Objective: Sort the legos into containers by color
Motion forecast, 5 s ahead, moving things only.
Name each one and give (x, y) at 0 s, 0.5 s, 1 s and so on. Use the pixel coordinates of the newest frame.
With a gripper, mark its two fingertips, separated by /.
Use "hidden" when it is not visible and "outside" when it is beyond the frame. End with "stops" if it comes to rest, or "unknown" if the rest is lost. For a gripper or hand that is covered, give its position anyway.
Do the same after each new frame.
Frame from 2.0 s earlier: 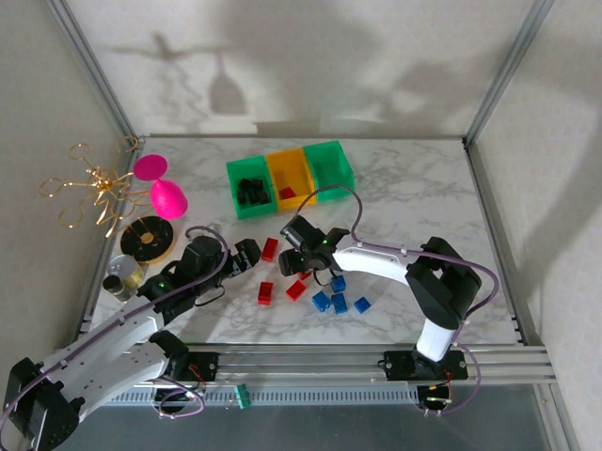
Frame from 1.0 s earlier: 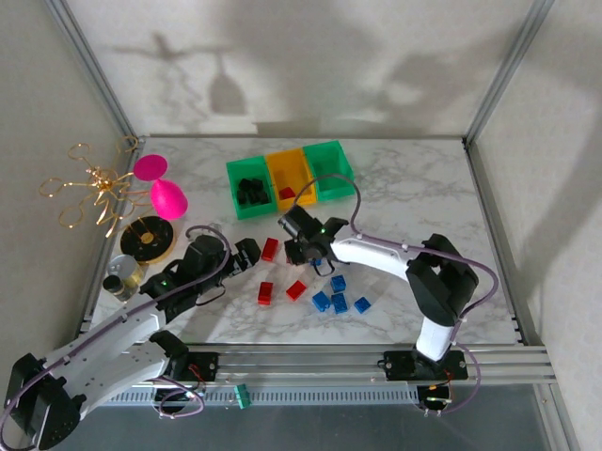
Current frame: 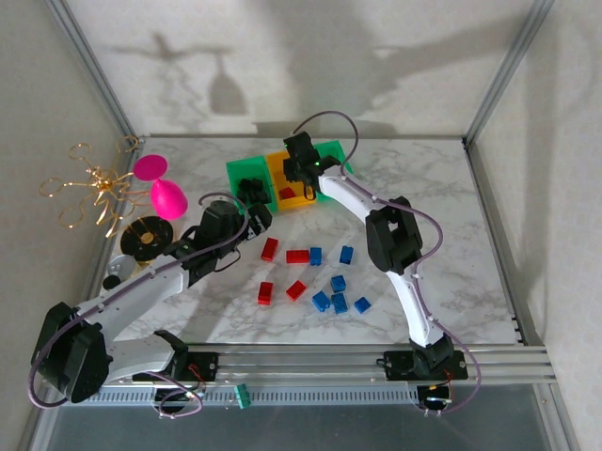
long red lego brick: (297, 256) (297, 256) (297, 256) (297, 256) (297, 256) (297, 256) (298, 259) hidden hidden hidden (299, 182)
robot's left gripper: (237, 226)/(263, 211) (238, 221)/(265, 206) (240, 224)/(267, 210) (236, 249)/(262, 236) (228, 257)/(254, 242) (222, 259)/(248, 244) (222, 259)/(247, 243) (222, 260)/(248, 244) (230, 250)/(257, 235) (237, 238)/(262, 222) (235, 231)/(261, 216)
robot's right gripper: (292, 168)/(301, 167) (291, 169)/(307, 167) (301, 194)/(322, 191) (292, 252)/(314, 243) (283, 265)/(304, 250) (283, 264)/(299, 246) (290, 265)/(300, 253) (294, 258)/(301, 252) (295, 209)/(303, 205) (296, 176)/(305, 174) (289, 166)/(302, 162)

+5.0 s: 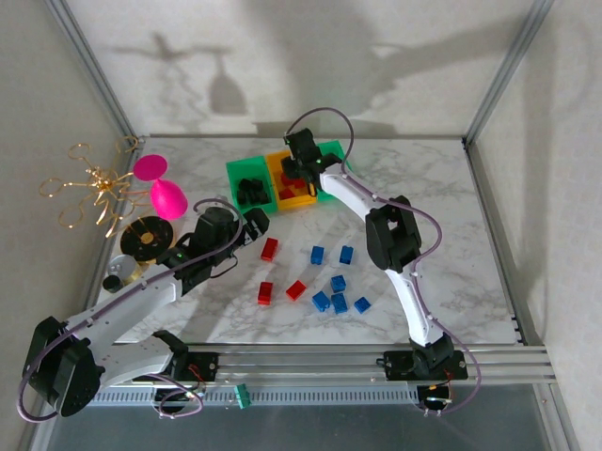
long red lego brick: (270, 249) (270, 249) (270, 249) (270, 249) (270, 249) (272, 251) hidden hidden hidden hidden (296, 172)
robot's left gripper: (235, 231)/(261, 216) (238, 229)/(263, 214) (229, 245)/(254, 230) (223, 256)/(248, 241) (218, 259)/(243, 243) (214, 262)/(239, 245) (215, 262)/(239, 245) (216, 262)/(241, 246) (228, 250)/(253, 235) (234, 240)/(259, 224) (235, 237)/(261, 221)
robot's right gripper: (289, 166)/(302, 162) (293, 171)/(310, 166) (288, 213)/(311, 210) (273, 240)/(299, 240) (259, 246)/(287, 246) (264, 248)/(285, 246) (275, 250)/(287, 247) (277, 236)/(287, 234) (295, 188)/(304, 188) (291, 173)/(302, 171) (290, 175)/(308, 172)

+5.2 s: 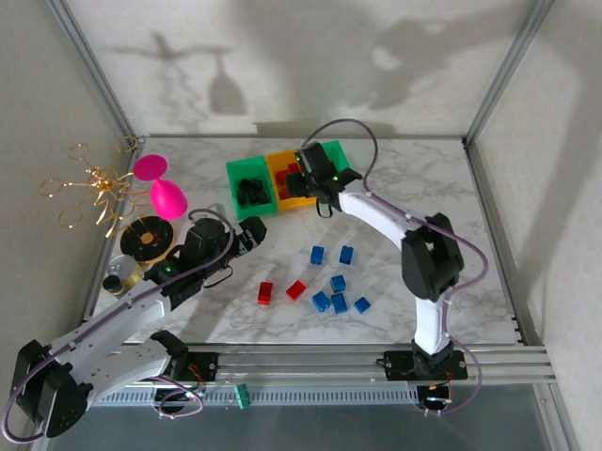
red lego brick: (296, 290) (296, 290) (296, 290) (294, 291) (292, 291) (289, 291) hidden hidden hidden hidden (282, 173)
robot's left gripper: (236, 238)/(260, 223) (228, 256)/(253, 242) (225, 264)/(251, 250) (225, 265)/(251, 251) (224, 266)/(251, 252) (224, 266)/(251, 253) (227, 264)/(253, 250) (234, 251)/(260, 236) (239, 238)/(265, 222) stops
robot's right gripper: (293, 184)/(313, 182) (284, 259)/(308, 258) (278, 290)/(304, 291) (278, 288)/(301, 290) (282, 288)/(298, 288) (286, 287)/(296, 287) (292, 264)/(301, 264) (297, 213)/(305, 213) (290, 175)/(298, 174) (282, 173)/(296, 170) (294, 182)/(313, 180)

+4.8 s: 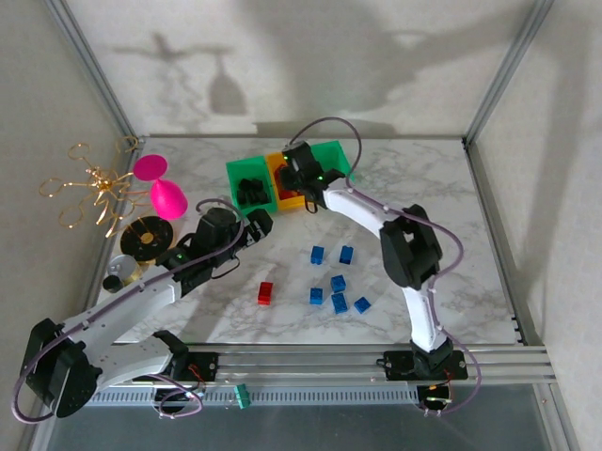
red lego brick: (265, 293) (265, 293) (265, 293) (265, 293) hidden hidden hidden hidden hidden hidden (294, 181)
robot's left gripper: (239, 232)/(265, 217) (230, 245)/(256, 230) (224, 259)/(250, 244) (217, 264)/(243, 248) (213, 267)/(238, 249) (213, 269)/(238, 251) (216, 265)/(242, 247) (231, 244)/(256, 227) (237, 236)/(262, 220) (238, 235)/(264, 219) (241, 251)/(267, 238)
robot's right gripper: (287, 175)/(304, 172) (288, 221)/(308, 219) (279, 267)/(303, 265) (269, 283)/(295, 281) (256, 298)/(276, 295) (265, 295)/(275, 293) (281, 256)/(290, 255) (290, 201)/(299, 200) (291, 176)/(304, 174) (296, 178)/(315, 176) (304, 239)/(328, 239)

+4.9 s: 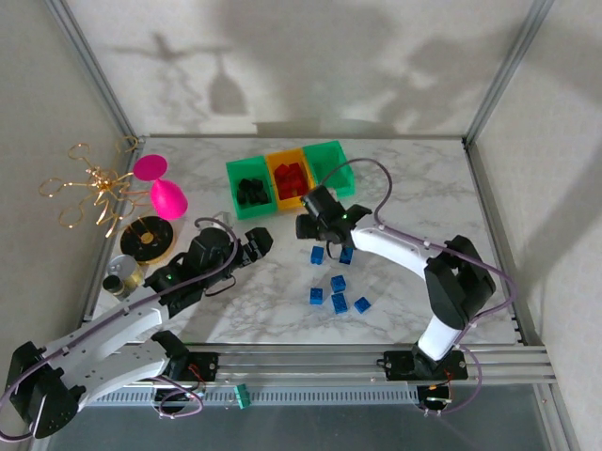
blue lego brick: (317, 255) (317, 255) hidden hidden hidden hidden (320, 170) stops
robot's left gripper: (241, 247)/(267, 234) (243, 260)/(269, 248) (244, 262)/(271, 251) (250, 255)/(277, 243) (260, 238)/(287, 226) (270, 225)/(297, 213) (272, 222)/(299, 211) (280, 246)/(308, 240) (276, 259)/(304, 252) stops
robot's right gripper: (304, 227)/(328, 227) (307, 251)/(326, 253) (310, 252)/(320, 252) (315, 232)/(324, 233) (332, 175)/(341, 176) (328, 162)/(340, 162) (333, 162)/(352, 163) (344, 232)/(369, 236) (332, 252)/(355, 256) (339, 249)/(350, 251) (340, 237)/(350, 239)

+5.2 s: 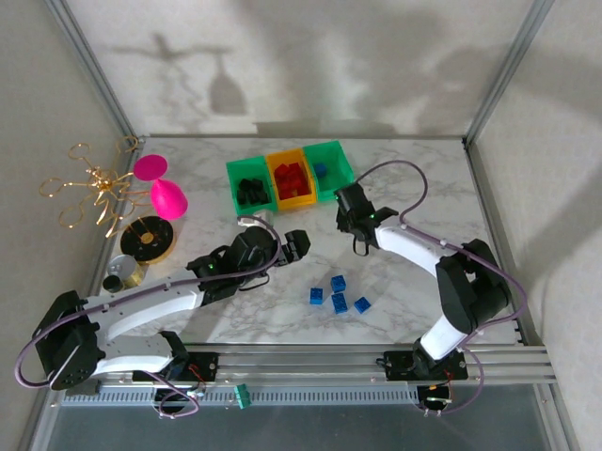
robot's left gripper: (276, 244)/(304, 236) (264, 227)/(292, 215) (261, 223)/(289, 211) (267, 224)/(295, 213) (271, 251)/(298, 245) (270, 265)/(297, 259) (269, 267)/(296, 260) (266, 263)/(294, 256) (260, 232)/(289, 222) (259, 223)/(288, 212) (263, 224)/(291, 213)
robot's right gripper: (347, 217)/(356, 219) (343, 169)/(352, 170) (326, 156)/(341, 156) (331, 163)/(353, 164) (336, 234)/(361, 234) (320, 265)/(348, 266) (330, 281)/(347, 281) (332, 265)/(342, 265) (339, 188)/(348, 189) (327, 163)/(341, 164) (328, 163)/(350, 163)

